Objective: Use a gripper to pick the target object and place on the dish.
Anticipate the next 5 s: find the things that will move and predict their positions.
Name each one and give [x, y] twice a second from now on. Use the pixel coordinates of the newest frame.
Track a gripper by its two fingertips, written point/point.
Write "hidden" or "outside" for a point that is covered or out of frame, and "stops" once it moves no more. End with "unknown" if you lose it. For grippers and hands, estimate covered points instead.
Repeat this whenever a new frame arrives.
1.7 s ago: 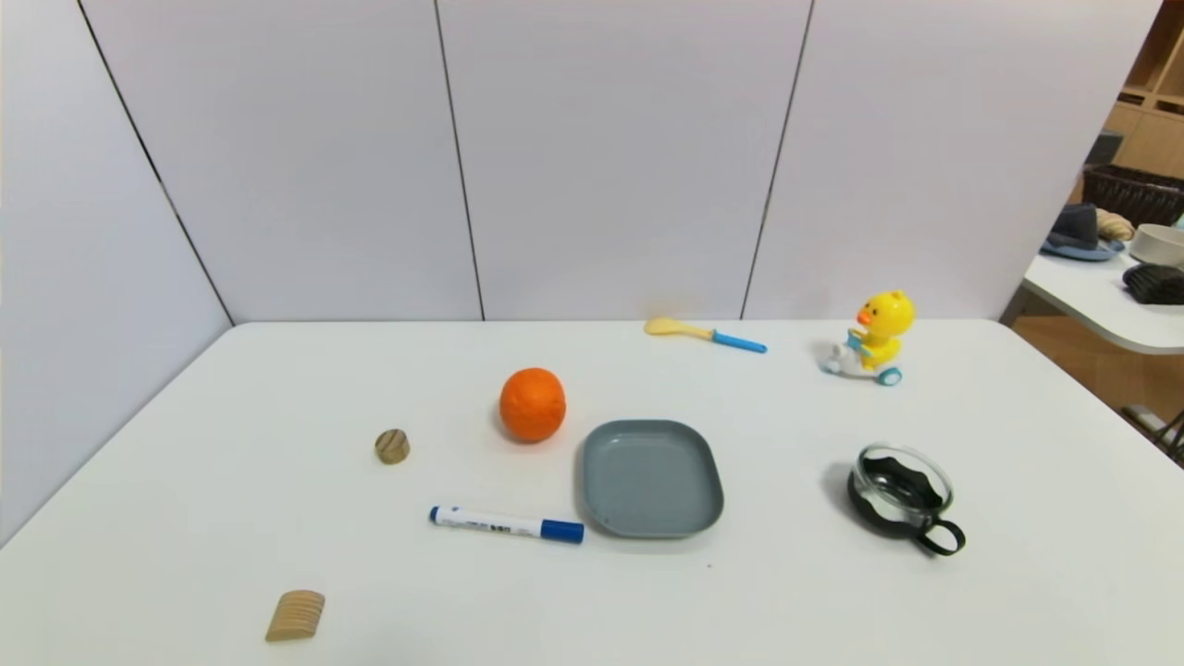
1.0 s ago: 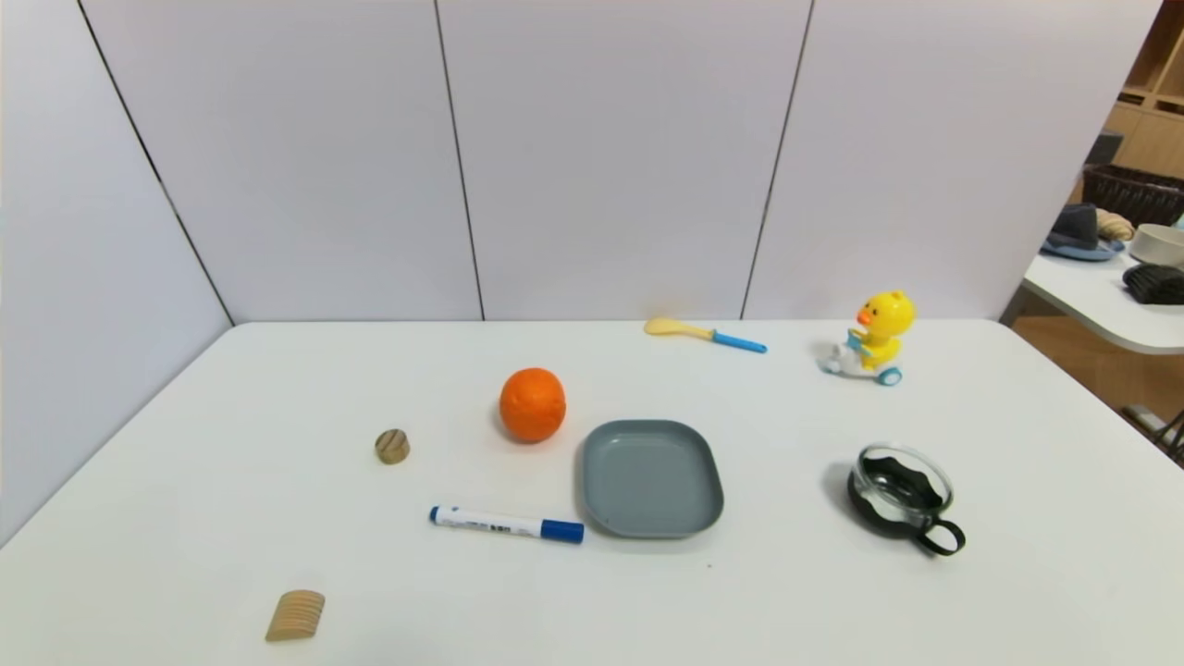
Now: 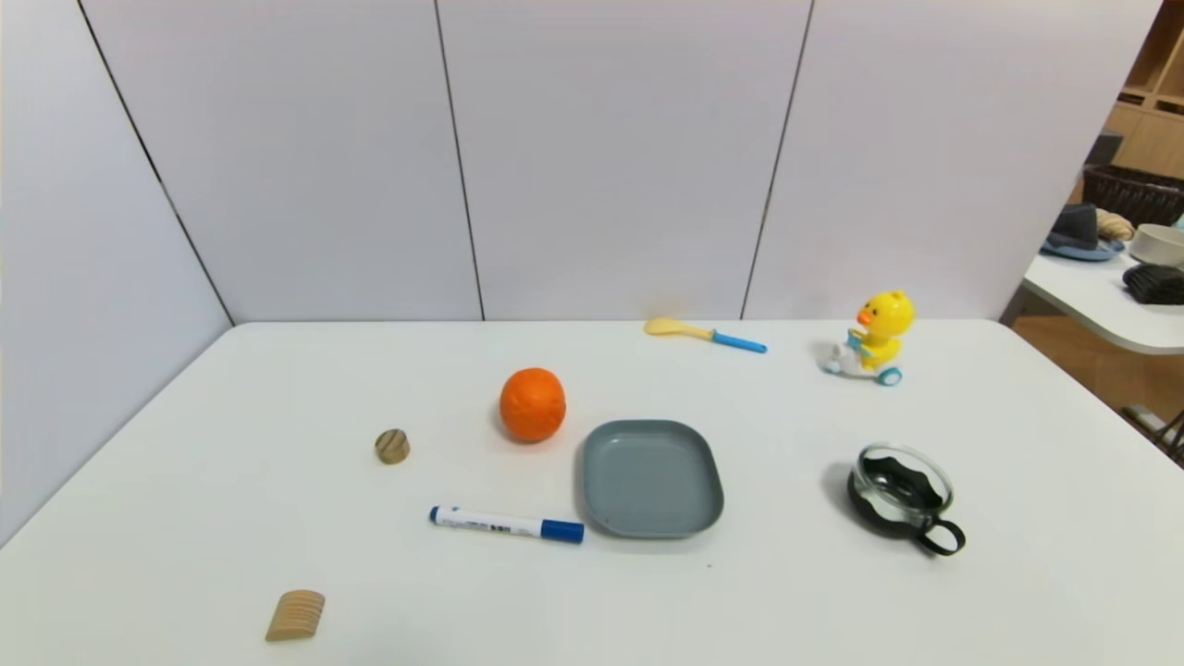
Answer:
robot's left gripper: outside outside/[15, 641] outside [30, 61]/[149, 76] [205, 287]/[296, 301] [297, 350]/[372, 364] [337, 394]/[407, 413] [352, 420]/[419, 442] [368, 429]/[433, 453] stops

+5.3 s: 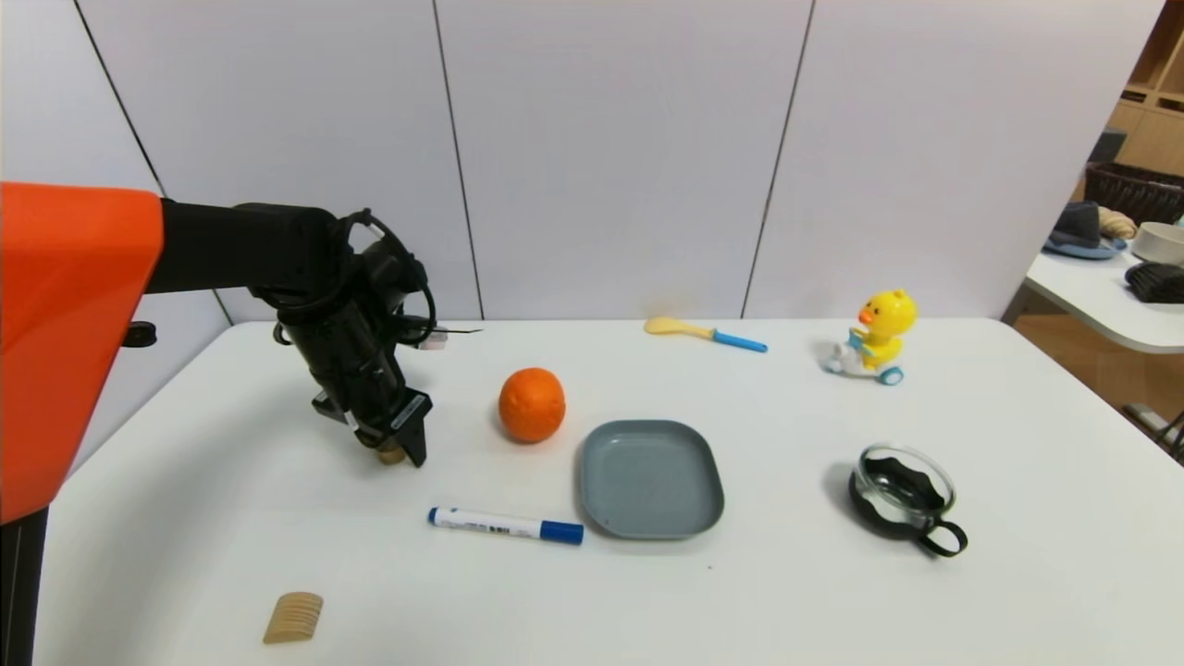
small round wooden block: [392, 446] [396, 449] [390, 422] [424, 307] [540, 279] [582, 352] [623, 425] [645, 464] [653, 485] stops
robot's left gripper: [386, 435]/[424, 449] [395, 440]/[413, 446] [386, 409]/[406, 415] [415, 289]/[434, 294] [528, 261]/[549, 267] [581, 362]/[605, 372] [616, 407]/[638, 417] [651, 439]/[672, 451] [650, 464]/[670, 476] [644, 458]/[680, 480] [638, 431]/[699, 465]

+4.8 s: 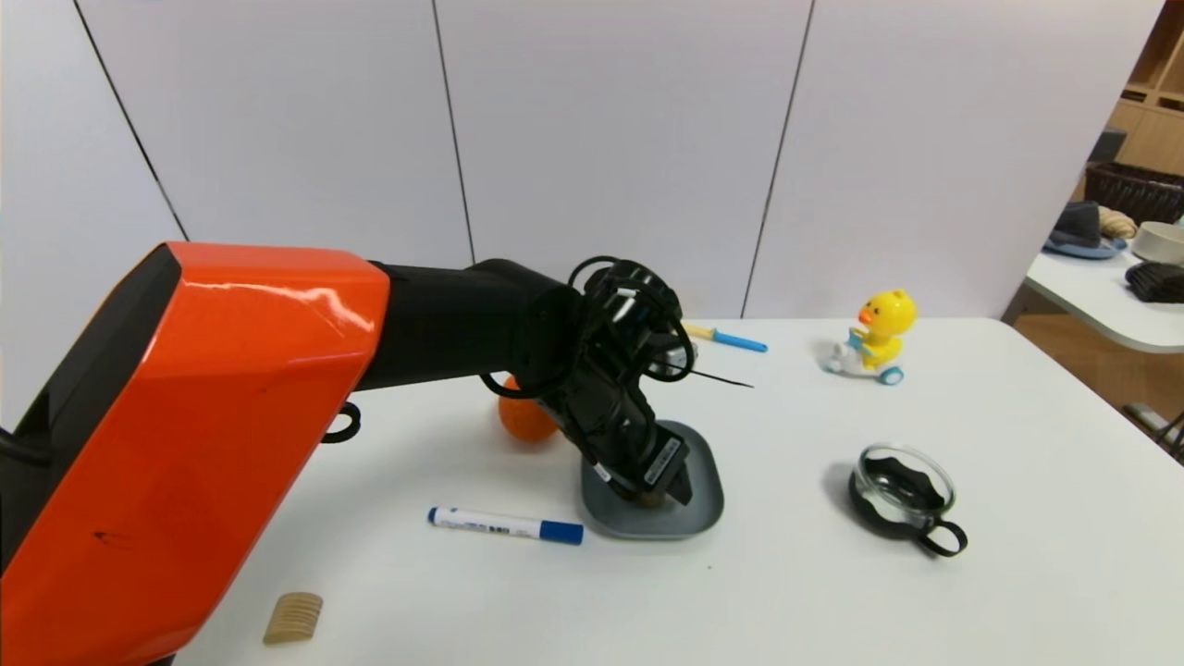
robot's left gripper: [636, 447]/[689, 479] [640, 387]/[708, 419] [586, 282]/[658, 298] [430, 221]/[506, 225] [151, 115]/[269, 103] outside/[4, 240] outside outside outside stops

